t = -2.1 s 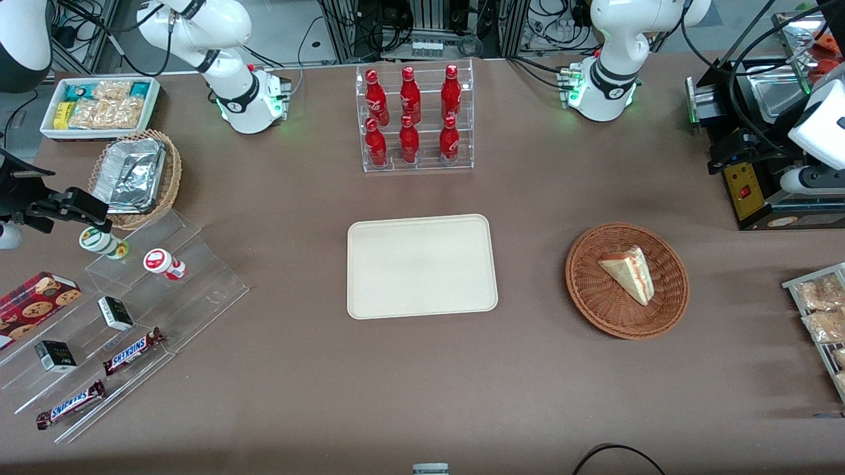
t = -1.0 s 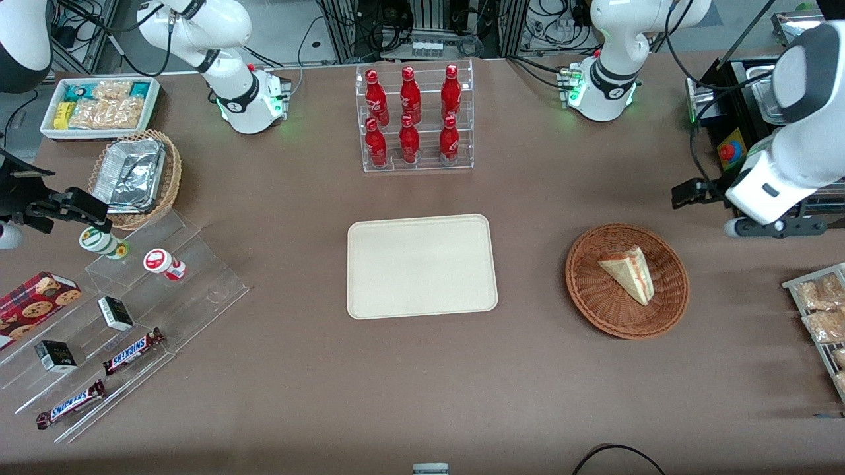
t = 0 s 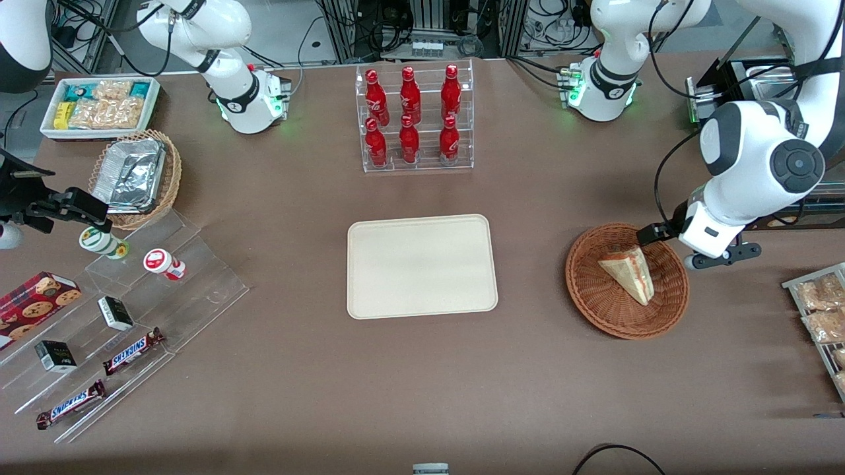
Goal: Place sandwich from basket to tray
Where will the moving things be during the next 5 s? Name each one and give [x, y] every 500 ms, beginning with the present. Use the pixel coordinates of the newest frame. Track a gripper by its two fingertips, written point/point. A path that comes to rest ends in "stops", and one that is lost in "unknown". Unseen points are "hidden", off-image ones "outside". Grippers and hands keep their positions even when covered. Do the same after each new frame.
triangular sandwich: [630, 272] [630, 272] [630, 272] [630, 272] [630, 272] [632, 273] [634, 274] [610, 271] [546, 267] [475, 263] [431, 267]
gripper: [642, 243]/[680, 234] [634, 270]/[661, 246] [623, 274]/[648, 249] [619, 271]/[644, 248] [615, 271]/[641, 248] [618, 268]/[634, 255] [627, 266]/[633, 260] [610, 259]/[615, 256] [540, 244]/[546, 242] [468, 241]/[474, 240] [427, 246]/[433, 246]

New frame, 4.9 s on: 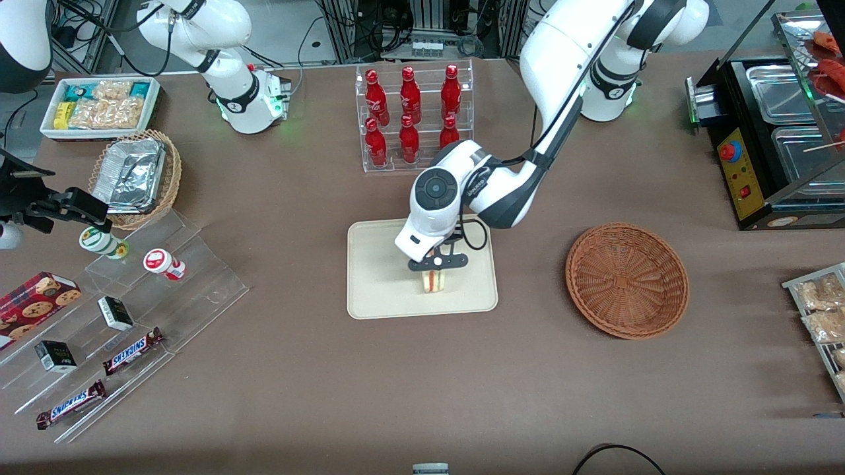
gripper: [429, 247]/[435, 246] [420, 253]/[426, 252] [419, 250]/[424, 249] [420, 252]/[426, 251] [416, 252]/[430, 250] [406, 253]/[440, 246] [402, 242]/[439, 235] [421, 242]/[461, 235] [493, 247]/[537, 241] [565, 244]/[611, 238] [617, 231]/[664, 227]

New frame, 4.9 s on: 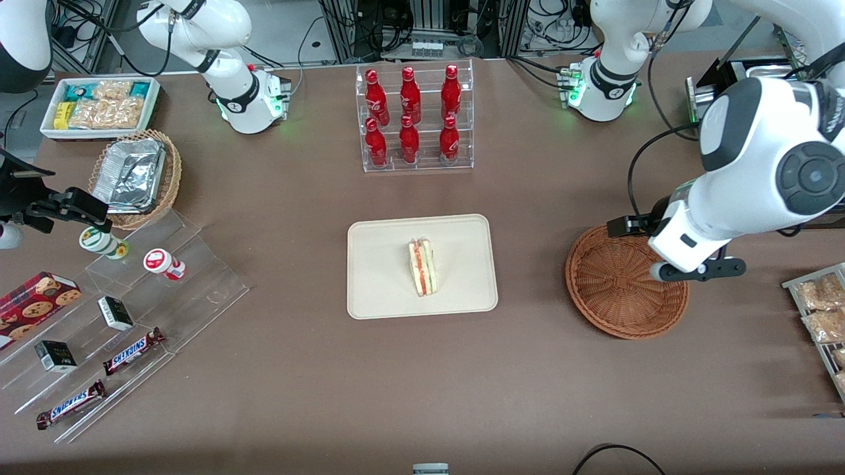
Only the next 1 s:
gripper: [614, 233]/[661, 229] [659, 206]/[707, 204] [666, 171]/[717, 172]

